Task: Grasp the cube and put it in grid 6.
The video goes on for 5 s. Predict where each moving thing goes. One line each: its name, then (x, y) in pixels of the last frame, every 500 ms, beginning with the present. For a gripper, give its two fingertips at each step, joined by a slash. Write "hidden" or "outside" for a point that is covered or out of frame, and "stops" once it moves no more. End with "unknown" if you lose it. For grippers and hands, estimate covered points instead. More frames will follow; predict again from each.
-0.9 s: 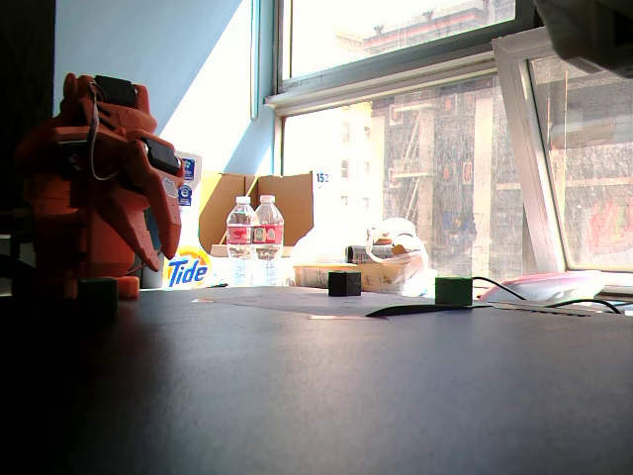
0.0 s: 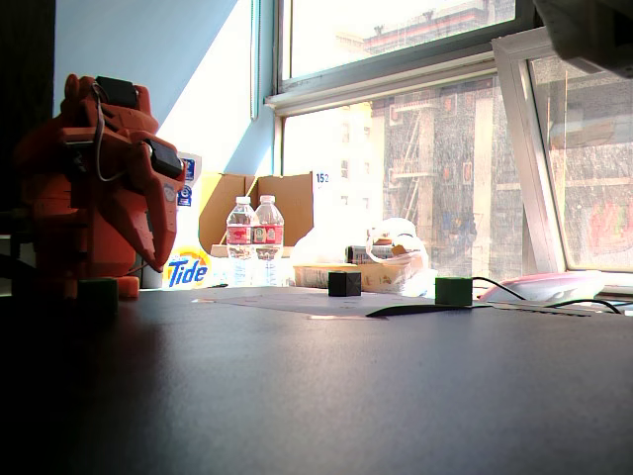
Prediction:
green cube: (98, 297) (98, 297) (98, 297) (98, 297) (92, 295) (219, 236) (284, 253) (291, 288) (295, 292) stops
orange gripper: (160, 272)/(162, 266) (161, 196)/(197, 164) (137, 208)/(184, 182) (97, 279)/(139, 278) (81, 308)/(115, 314) (206, 249)/(242, 253) (267, 265)/(303, 266) (269, 300)/(312, 300) (271, 203)/(340, 162) (198, 201)/(266, 127) (142, 272)/(168, 237)

